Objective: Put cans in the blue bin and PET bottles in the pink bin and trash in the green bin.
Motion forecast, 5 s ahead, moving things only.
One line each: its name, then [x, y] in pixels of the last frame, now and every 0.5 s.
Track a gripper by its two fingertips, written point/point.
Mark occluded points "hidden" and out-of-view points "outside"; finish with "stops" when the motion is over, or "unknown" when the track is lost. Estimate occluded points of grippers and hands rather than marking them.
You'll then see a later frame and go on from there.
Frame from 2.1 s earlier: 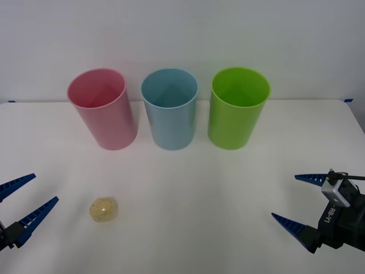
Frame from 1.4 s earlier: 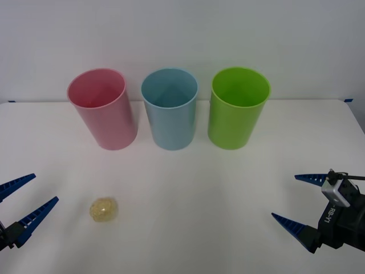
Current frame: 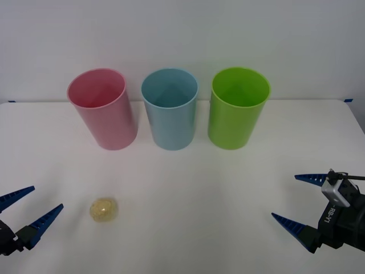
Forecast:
robot's left gripper: [61, 206]/[34, 189] [68, 210]/[37, 200] [77, 216]/[47, 209] [77, 218]/[49, 210] [90, 215]/[62, 204] [95, 224]/[68, 210] [104, 219]/[79, 206] [112, 216]/[86, 203] [106, 219]/[79, 204] [115, 216]/[88, 202] [117, 215]/[91, 201]

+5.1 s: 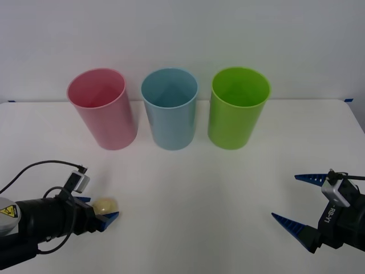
crumpled yellow trash ball: [103, 210] [103, 210] [103, 210] [101, 210] [100, 209] [105, 208] [110, 202] [116, 200] [119, 186] [128, 160] [144, 117]
robot's left gripper: [117, 214]/[92, 200] [118, 215]/[93, 201] [116, 214]/[98, 203] [108, 209]/[106, 208] [106, 208]/[104, 207] [114, 207]/[113, 206] [119, 200]/[117, 198] [125, 197]/[124, 196] [131, 182]/[130, 179] [138, 150]/[137, 148] [151, 106]/[149, 104]

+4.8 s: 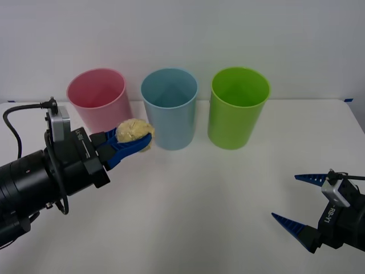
crumpled yellow trash ball: [135, 136] [157, 88] [179, 41] [200, 25] [224, 29] [238, 32] [243, 47] [244, 59] [242, 66] [243, 69] [244, 71]
robot's left gripper: [147, 127]/[146, 125] [162, 71]/[159, 70] [191, 30]/[189, 29] [217, 18]/[214, 17] [237, 26]/[235, 26] [251, 34]/[249, 33] [256, 46]/[253, 46] [250, 62]/[248, 62] [249, 70]/[247, 69] [249, 72]/[247, 71] [262, 72]/[239, 67]

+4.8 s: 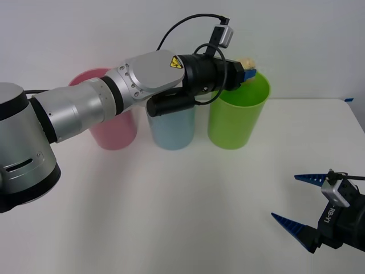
robot's left gripper: [255, 72]/[243, 68] [267, 72]/[236, 65] [271, 63]/[239, 55] [284, 13]/[247, 6] outside [211, 9]/outside [154, 55]/[136, 33] [126, 113]/[106, 87] [114, 165]/[93, 138] [105, 204]/[82, 181] [99, 224]/[75, 203]

